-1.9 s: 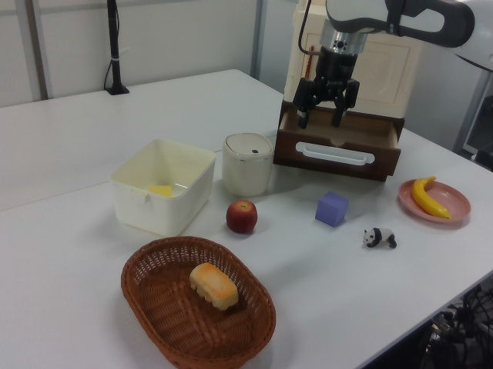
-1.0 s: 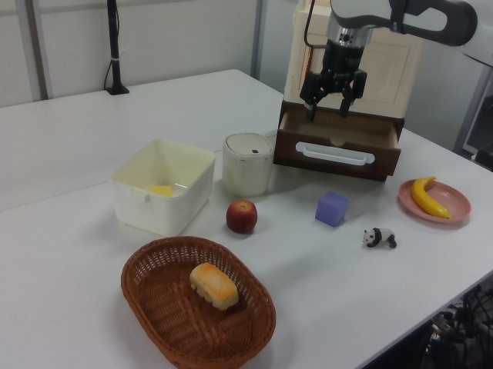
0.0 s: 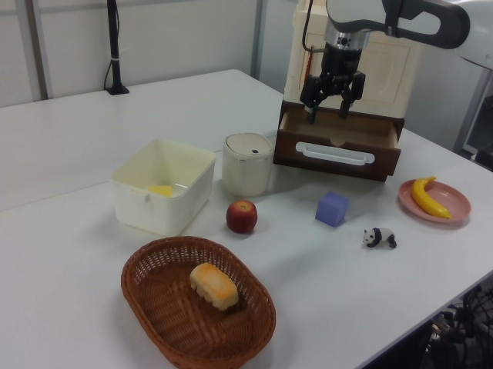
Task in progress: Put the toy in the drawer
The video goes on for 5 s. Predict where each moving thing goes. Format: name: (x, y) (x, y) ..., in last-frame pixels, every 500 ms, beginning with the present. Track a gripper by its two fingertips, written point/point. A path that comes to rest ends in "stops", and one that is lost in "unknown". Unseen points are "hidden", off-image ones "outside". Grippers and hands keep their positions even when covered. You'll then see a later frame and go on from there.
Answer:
gripper: (341, 118)/(311, 122) (337, 120)/(308, 126) (331, 137)/(317, 153) (348, 153)/(346, 172) (372, 164)/(374, 184) (379, 184)/(384, 205) (371, 201)/(380, 221) (374, 211)/(385, 231) (375, 221)/(387, 239) (376, 225)/(386, 242) (380, 233)/(384, 240)

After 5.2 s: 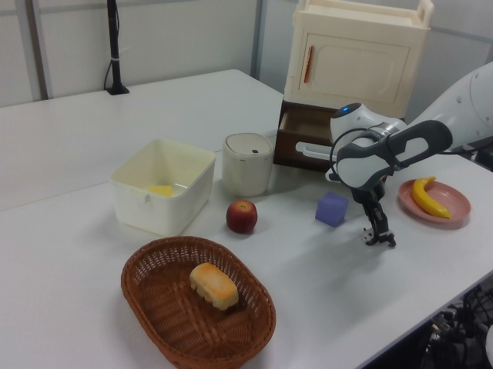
toy panda: (379, 237) (347, 200) (320, 166) (328, 133) (351, 117) (353, 124) (349, 132) (342, 142) stops
gripper: (379, 232)/(384, 240) (355, 199)/(356, 208) (324, 165)/(321, 173) (333, 133)/(327, 139) (356, 116)/(349, 120) (358, 126)/(350, 130) (356, 135)/(348, 139) (360, 131)/(345, 139) (350, 112)/(328, 118) (335, 111)/(306, 112) (346, 110)/(316, 111)

